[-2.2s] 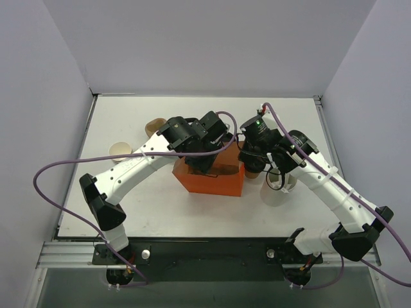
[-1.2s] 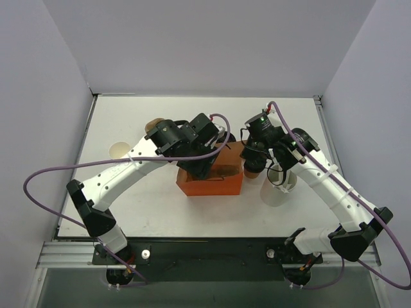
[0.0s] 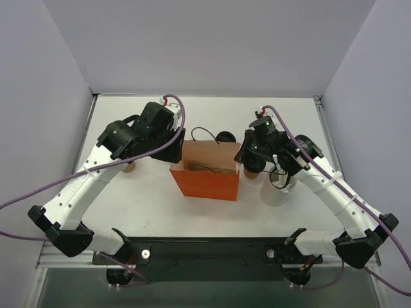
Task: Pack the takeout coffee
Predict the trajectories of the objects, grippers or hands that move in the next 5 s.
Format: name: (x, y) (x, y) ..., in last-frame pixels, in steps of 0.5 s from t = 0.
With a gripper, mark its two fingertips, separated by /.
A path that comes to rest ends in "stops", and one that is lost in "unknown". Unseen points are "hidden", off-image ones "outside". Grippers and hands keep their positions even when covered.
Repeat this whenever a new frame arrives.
orange paper bag: (207, 170) (203, 170) (200, 167) (198, 161) (197, 159) (202, 175) (202, 174) (202, 159) (203, 162) (206, 181) (209, 195)
brown pulp cup carrier: (209, 175) (204, 175) (198, 174) (195, 167) (193, 162) hidden (201, 183) (198, 168) (199, 170) (205, 187) (205, 195)
robot's left gripper: (165, 154)/(181, 158) (178, 151)/(178, 151) (179, 148)/(179, 148) (176, 146)/(176, 146) (177, 141)/(177, 141) (174, 155)/(174, 155) (172, 157)/(172, 157) (171, 161)/(171, 161) (172, 159)/(172, 159) (169, 145)/(178, 146) (147, 139)/(164, 139)
robot's right gripper: (236, 159)/(236, 159) (233, 160)/(233, 160) (232, 161)/(232, 161) (232, 160)/(232, 160) (232, 158)/(232, 158) (234, 162)/(234, 162) (235, 161)/(235, 161) (237, 163)/(237, 163) (238, 157)/(238, 157) (230, 157)/(230, 157) (236, 178)/(236, 178)

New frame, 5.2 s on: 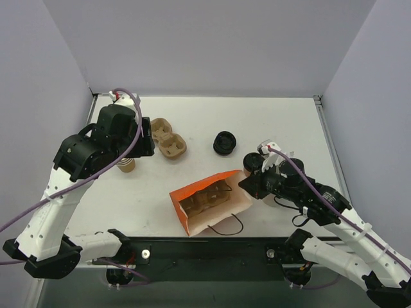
orange paper bag: (211, 201) (209, 200) (202, 181) (203, 179) (200, 178) (195, 177) (192, 176) (192, 181) stops
brown pulp cup carrier: (205, 198) (205, 197) (202, 186) (203, 187) (202, 184) (199, 181) (194, 180) (195, 183) stops
robot's left gripper: (135, 145)/(154, 145) (136, 147)/(162, 145) (150, 161)/(165, 158) (164, 170)/(180, 171) (170, 168)/(174, 168) (165, 161)/(165, 161) (163, 169)/(163, 169) (162, 173)/(162, 173) (160, 174)/(160, 174) (160, 178)/(160, 178) (161, 178)/(161, 178)
robot's right gripper: (239, 183)/(239, 183) (237, 180)/(237, 180) (230, 166)/(230, 166) (234, 167)/(234, 167) (234, 167)/(234, 167) (222, 161)/(236, 162) (248, 137)/(267, 138) (248, 148)/(266, 146) (246, 157)/(262, 153) (246, 161)/(262, 156) (246, 162)/(261, 158)

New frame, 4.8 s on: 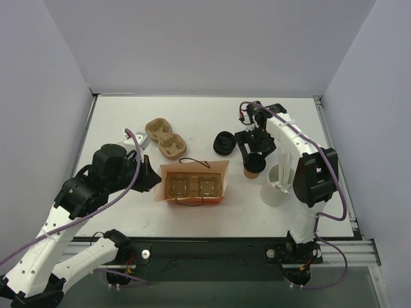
orange paper bag: (193, 182) (193, 182) (193, 181) (193, 181) (193, 181) (193, 181) (194, 180) (195, 180) (197, 178) (198, 178) (201, 178)
brown coffee cup with black lid: (254, 166) (254, 166) (254, 166) (254, 166) (254, 166) (254, 166) (255, 162) (251, 139) (238, 137) (212, 163) (195, 172)
robot's left gripper: (161, 178)/(161, 178) (161, 178)/(161, 178) (161, 178)/(161, 178) (162, 178)/(162, 178) (162, 178)/(162, 178) (162, 178)/(162, 178) (162, 176)/(162, 176) (164, 170)/(164, 170) (166, 171)/(166, 171) (167, 169)/(167, 169) (171, 171)/(171, 171)
robot's right gripper: (246, 162)/(261, 157) (246, 162)/(261, 158) (245, 161)/(261, 157) (244, 161)/(262, 157) (244, 159)/(263, 155) (246, 164)/(265, 160) (248, 163)/(263, 160) (243, 135)/(260, 129) (247, 144)/(262, 132) (215, 179)/(222, 159) (205, 183)/(212, 162)

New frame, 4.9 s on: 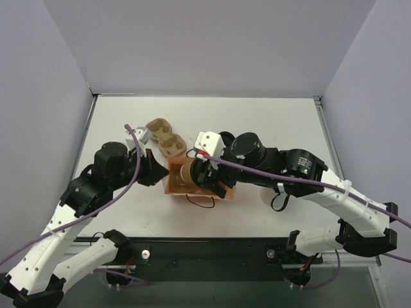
orange paper bag: (199, 178) (205, 176) (205, 185) (202, 189) (201, 189) (201, 190) (202, 190) (203, 189) (204, 186) stops
robot's left gripper: (168, 170)/(168, 170) (177, 170)/(177, 170) (174, 179)/(174, 179) (172, 189)/(172, 189) (170, 189)/(170, 189) (171, 189)/(171, 189) (173, 191)/(173, 191) (173, 187)/(173, 187) (175, 189)/(175, 189) stops
robot's right gripper: (202, 183)/(210, 162) (212, 187)/(216, 167) (210, 195)/(212, 176) (209, 196)/(210, 178) (211, 196)/(211, 178) (213, 196)/(211, 179) (216, 191)/(214, 174) (216, 189)/(214, 173) (213, 187)/(212, 170) (216, 186)/(215, 169) (220, 186)/(218, 169)

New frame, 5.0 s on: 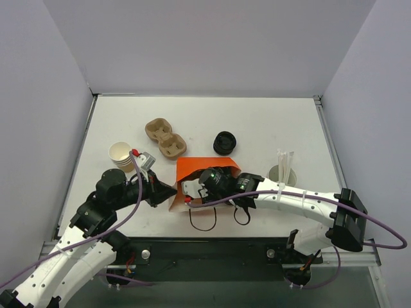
robot's left gripper: (177, 190)/(177, 190) (177, 190)/(177, 190) (178, 190)/(178, 190) (178, 190)/(178, 190) (178, 190)/(178, 190) (178, 190)/(178, 190) (178, 186)/(178, 186) (177, 186)/(177, 186) (177, 183)/(177, 183) (176, 183)/(176, 183) (174, 180)/(174, 180)
robot's right gripper: (220, 186)/(218, 169) (219, 184)/(217, 168) (218, 182)/(217, 166) (215, 180)/(215, 164) (214, 178)/(215, 162) (213, 176)/(214, 161) (213, 178)/(215, 159) (217, 182)/(218, 162) (219, 184)/(219, 164) (216, 190)/(216, 171) (212, 186)/(213, 169)

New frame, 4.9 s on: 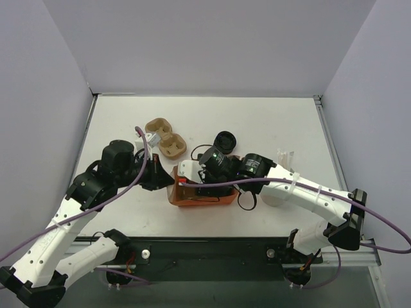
robot's left gripper: (174, 181)/(174, 181) (170, 172)/(178, 173) (158, 154)/(174, 158) (143, 155)/(166, 161) (138, 157)/(162, 162) (140, 157)/(164, 161) (140, 156)/(164, 160) (139, 155)/(163, 160) stops
robot's right gripper: (212, 186)/(213, 169) (208, 171)/(212, 155) (208, 160)/(217, 145) (242, 143)/(258, 133) (289, 158)/(303, 158) (287, 179)/(296, 180) (288, 182)/(293, 182) (288, 184)/(290, 184) (284, 184)/(291, 185) (284, 185)/(289, 186) (293, 177)/(293, 177)

